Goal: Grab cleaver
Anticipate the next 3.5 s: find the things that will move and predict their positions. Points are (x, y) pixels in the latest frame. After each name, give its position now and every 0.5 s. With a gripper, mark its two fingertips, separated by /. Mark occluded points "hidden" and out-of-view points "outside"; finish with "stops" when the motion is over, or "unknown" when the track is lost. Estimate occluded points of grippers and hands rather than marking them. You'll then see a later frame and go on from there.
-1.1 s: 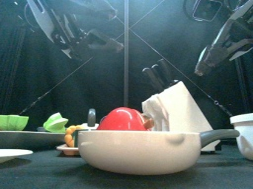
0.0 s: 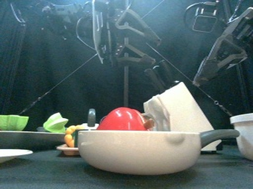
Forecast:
black-handled cleaver: (169, 98) (169, 98) (169, 98) (169, 98) (168, 99) (172, 99) (174, 99) (177, 98)
robot's left gripper: (150, 60)/(154, 38) (156, 51)/(162, 29) (158, 52)/(163, 34) (148, 69)/(155, 62) (145, 78)/(154, 76) (151, 76)/(157, 74) (152, 76)/(160, 72) (155, 74)/(165, 69)
robot's right gripper: (203, 69)/(194, 81) (203, 70)/(195, 82) (204, 72)/(196, 83) (205, 73)/(197, 84) (205, 73)/(197, 84) (205, 73)/(197, 84) (205, 73)/(197, 85) (207, 77)/(199, 88)

